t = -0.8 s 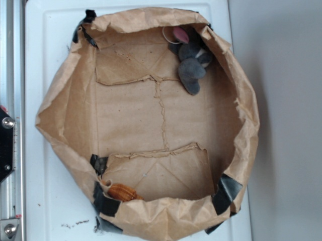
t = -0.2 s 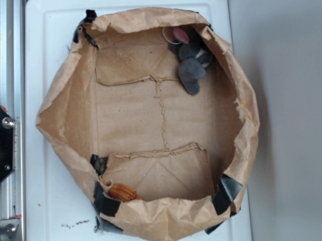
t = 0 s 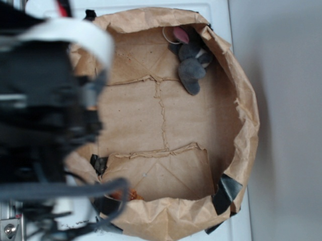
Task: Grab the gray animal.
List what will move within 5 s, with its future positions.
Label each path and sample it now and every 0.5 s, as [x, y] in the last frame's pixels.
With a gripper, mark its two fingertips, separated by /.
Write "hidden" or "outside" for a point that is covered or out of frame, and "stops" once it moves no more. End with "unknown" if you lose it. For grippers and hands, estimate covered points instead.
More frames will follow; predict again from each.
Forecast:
black robot gripper: [43, 138]/[86, 136] [103, 127]/[147, 121] [138, 116]/[182, 106] [138, 104]/[177, 88] [138, 92]/[172, 70] [143, 83]/[173, 57] [160, 83]/[189, 58] [165, 83]/[194, 58] [178, 78]/[205, 53] [182, 74]/[208, 50] [179, 72]/[204, 49]

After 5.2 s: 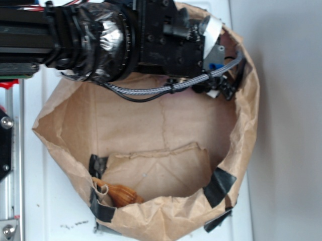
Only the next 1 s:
black robot gripper: [185, 69]/[210, 46] [192, 70]/[216, 47] [189, 71]/[214, 48]

